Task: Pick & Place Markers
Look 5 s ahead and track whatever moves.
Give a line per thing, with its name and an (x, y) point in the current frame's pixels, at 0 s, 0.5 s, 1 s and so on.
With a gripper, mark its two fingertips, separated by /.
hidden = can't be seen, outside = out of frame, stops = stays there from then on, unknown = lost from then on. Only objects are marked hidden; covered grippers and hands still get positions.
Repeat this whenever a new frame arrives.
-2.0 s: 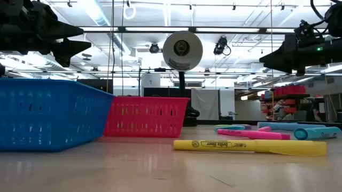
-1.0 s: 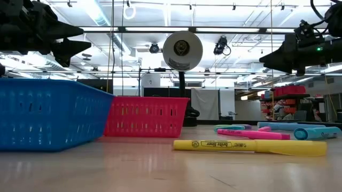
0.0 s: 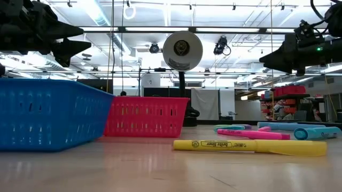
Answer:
robot's right gripper: (258, 61)/(262, 65) (258, 61)/(262, 65) (259, 61)/(263, 66) (258, 58)/(262, 64) (259, 31)/(263, 38) (259, 6)/(263, 14) outside/(267, 7) outside/(270, 11) (261, 2)/(269, 14) (259, 14)/(269, 25) (266, 27)/(275, 35)

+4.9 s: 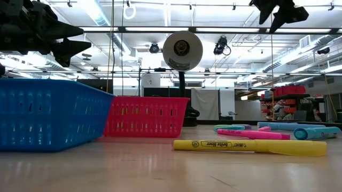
light blue marker: (297, 127) (297, 127) (297, 127) (297, 127) (297, 127) (297, 127) (297, 127) (297, 127) (296, 127) (295, 127) (276, 101)
robot's right gripper: (262, 25)/(271, 34) (281, 35)/(290, 41) (280, 40)/(288, 45) (292, 58)/(301, 59) (295, 77)/(305, 78) (298, 94)/(308, 94) (301, 114)/(311, 113) (303, 133)/(311, 130) (304, 133)/(309, 133) (303, 133)/(305, 133) (293, 117)/(296, 117)

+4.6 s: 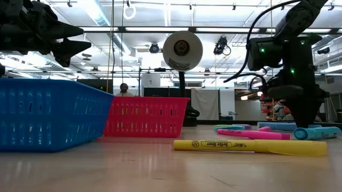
light blue marker: (294, 127) (271, 95) (247, 60) (222, 23) hidden hidden hidden hidden hidden hidden hidden
robot's left gripper: (92, 46)/(84, 34) (92, 46)/(84, 33) (92, 46)/(84, 33) (92, 46)/(84, 34) (92, 46)/(84, 33) (92, 46)/(84, 33) (92, 40)/(85, 27) outside outside outside outside
robot's right gripper: (302, 132)/(304, 132) (287, 108)/(289, 108) (248, 58)/(250, 59) (226, 30)/(227, 32) outside outside outside outside outside outside outside

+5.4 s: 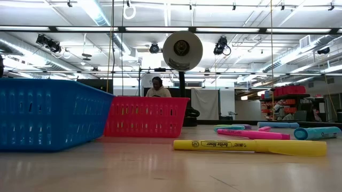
light blue marker: hidden hidden hidden hidden hidden hidden hidden (69, 9) (64, 43) (53, 86) hidden
robot's left gripper: outside outside outside outside outside outside outside (79, 22)/(74, 18) (63, 57)/(56, 54) (54, 99)/(47, 98) (51, 125)/(44, 126)

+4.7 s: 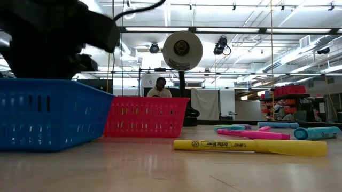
robot's left gripper: (53, 114)/(46, 114) (55, 127)/(47, 127) (59, 126)/(30, 128) (42, 119)/(10, 111) (63, 87)/(42, 71) (108, 35)/(100, 11) outside outside stops
robot's right gripper: outside outside outside outside outside outside outside outside outside (238, 5)/(238, 13) (252, 36)/(252, 39)

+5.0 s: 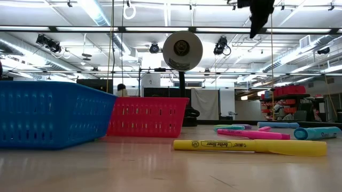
light blue marker: (278, 125) (278, 125) (278, 125) (278, 125) (278, 125) (278, 125) (279, 125) (282, 124) (285, 109) (279, 83) (273, 66)
robot's right gripper: (252, 36)/(252, 39) (253, 59)/(251, 62) (270, 91)/(266, 92) (275, 108)/(270, 108) (282, 120)/(274, 119) (278, 125)/(269, 123) (273, 127)/(270, 126) (276, 127)/(275, 127) (278, 111)/(277, 111) (273, 81)/(273, 82) (263, 64)/(263, 64)

